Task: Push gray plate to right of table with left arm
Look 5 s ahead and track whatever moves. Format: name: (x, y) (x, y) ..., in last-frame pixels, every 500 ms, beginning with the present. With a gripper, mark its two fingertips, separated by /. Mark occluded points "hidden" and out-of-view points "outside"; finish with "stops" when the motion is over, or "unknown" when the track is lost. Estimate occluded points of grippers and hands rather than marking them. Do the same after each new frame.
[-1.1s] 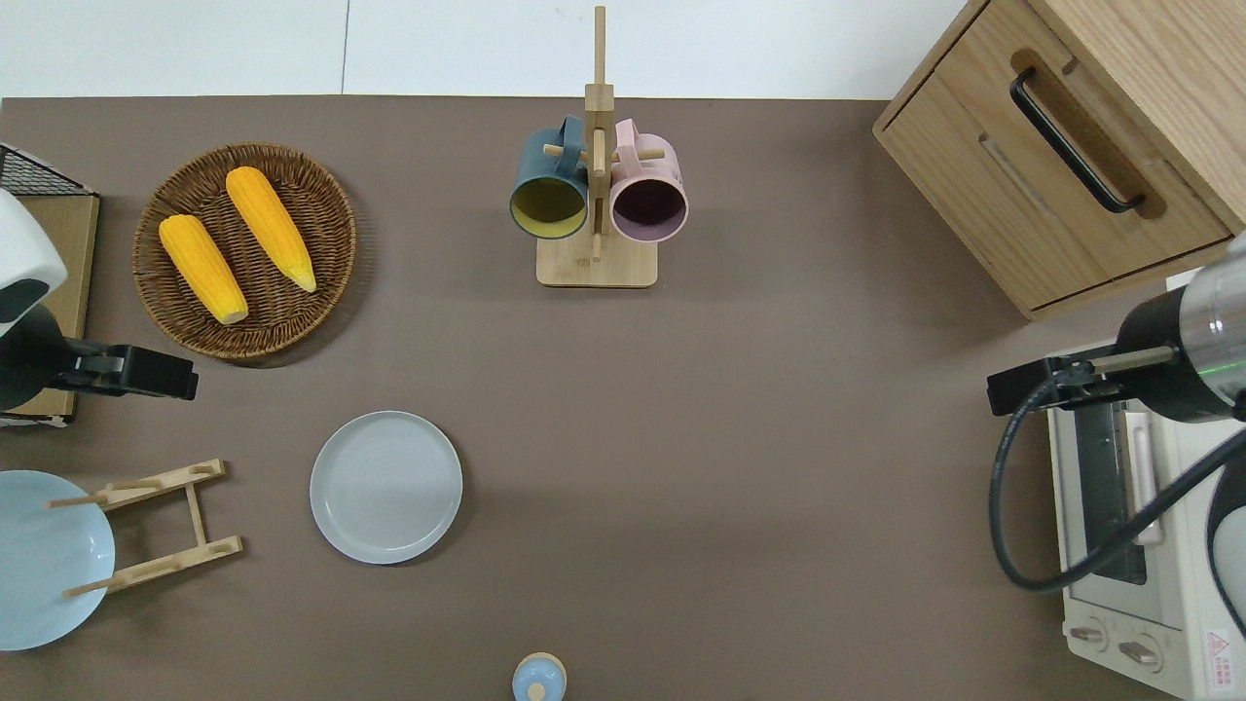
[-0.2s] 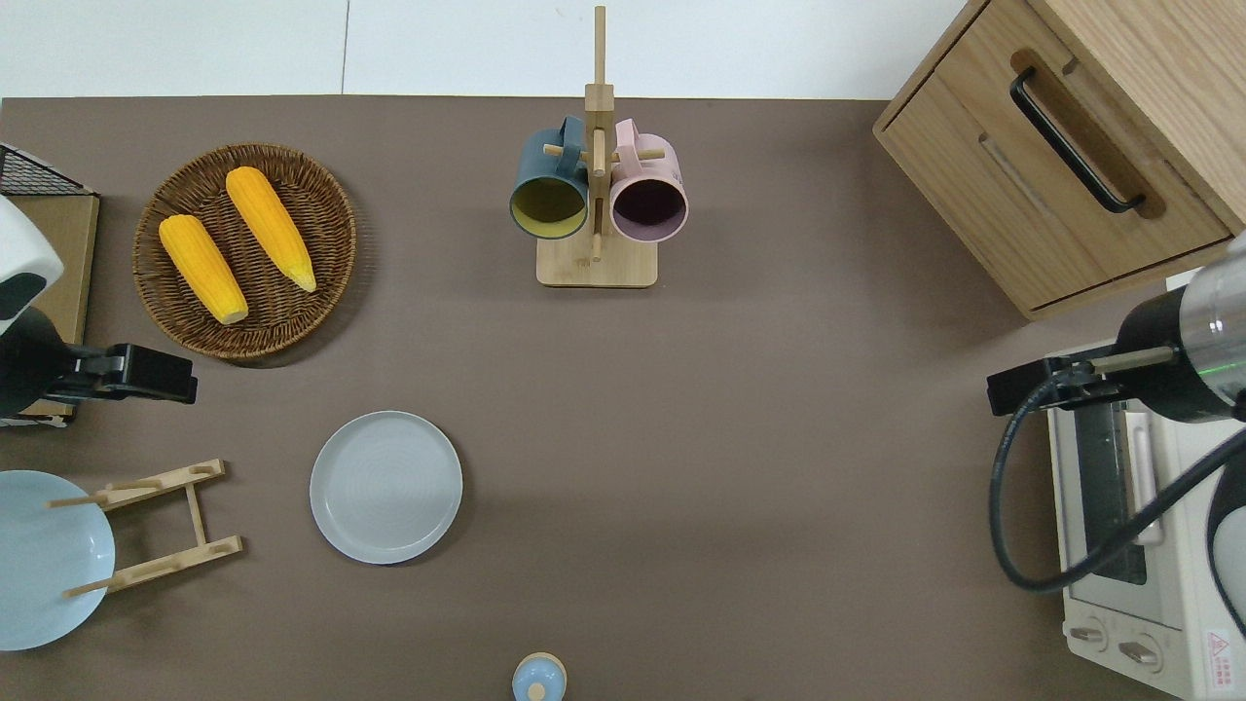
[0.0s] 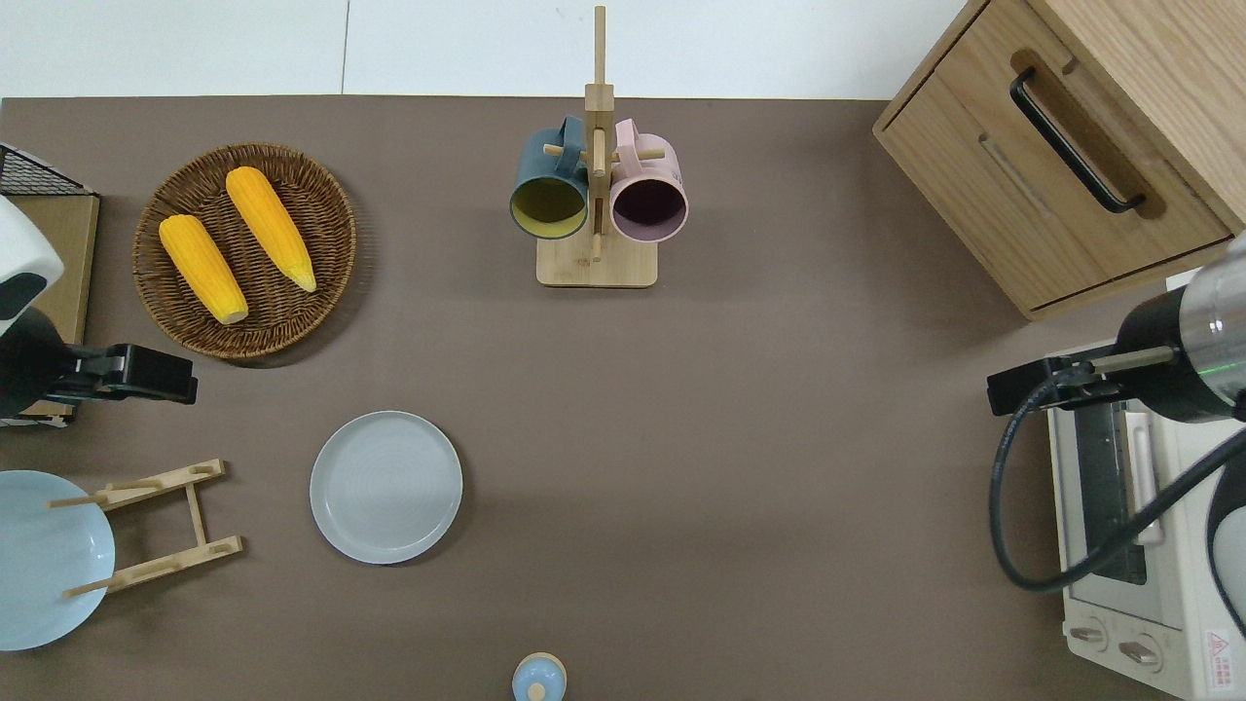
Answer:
gray plate: (386, 487) (386, 487) (386, 487) (386, 487) (386, 487) (386, 487) (386, 487) (400, 485) (423, 482) (480, 479) (555, 476)
robot's left gripper: (189, 392)/(81, 395) (204, 402)/(100, 404) (265, 415)/(172, 420) (308, 440)/(228, 447) (328, 478)/(254, 485) (340, 493)/(270, 499) (346, 496)/(282, 501) (330, 496)/(315, 497) (329, 491)/(327, 492) (405, 486)/(403, 486) (515, 484)/(513, 485)

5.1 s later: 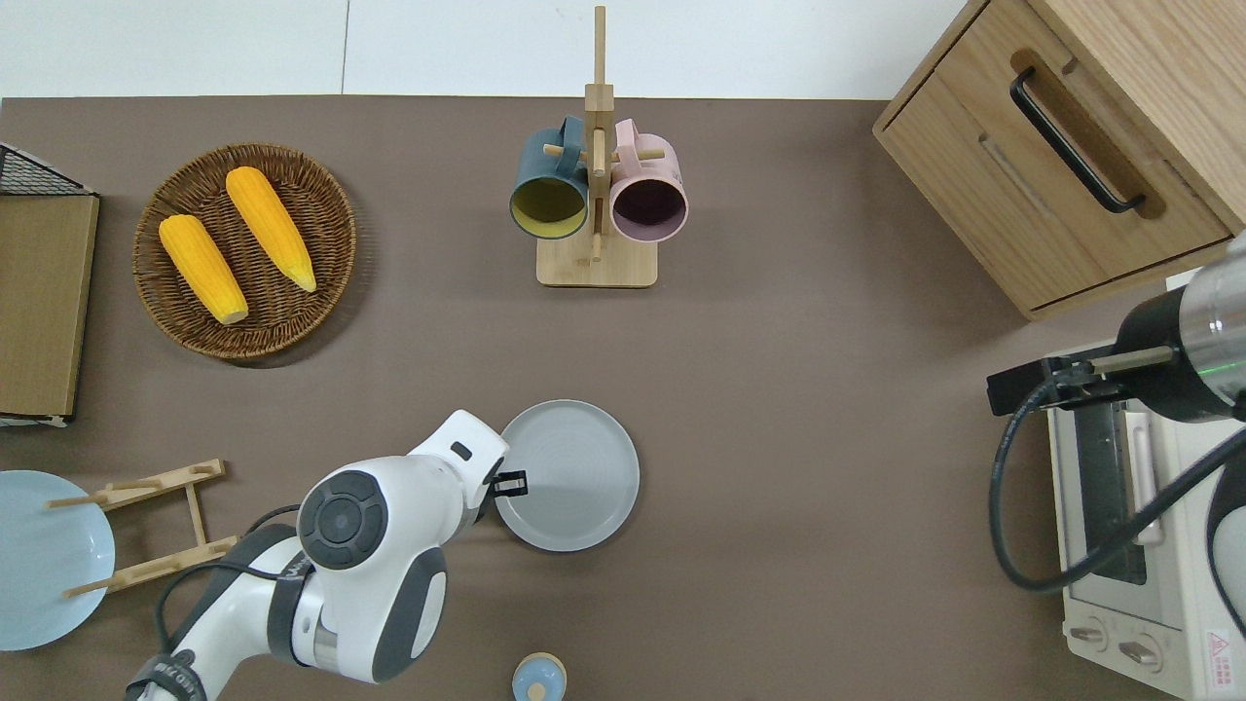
gray plate: (565, 475) (654, 481) (727, 480) (760, 478) (785, 479) stops
robot's left gripper: (529, 485)/(526, 486) (605, 495)/(603, 496) (656, 492)/(653, 492) (704, 494)/(701, 495) (725, 493)/(715, 496) (721, 462)/(659, 479) (620, 438)/(546, 450) (481, 407)/(400, 418) (391, 397)/(303, 404) (305, 380)/(211, 387) (235, 371)/(134, 378)

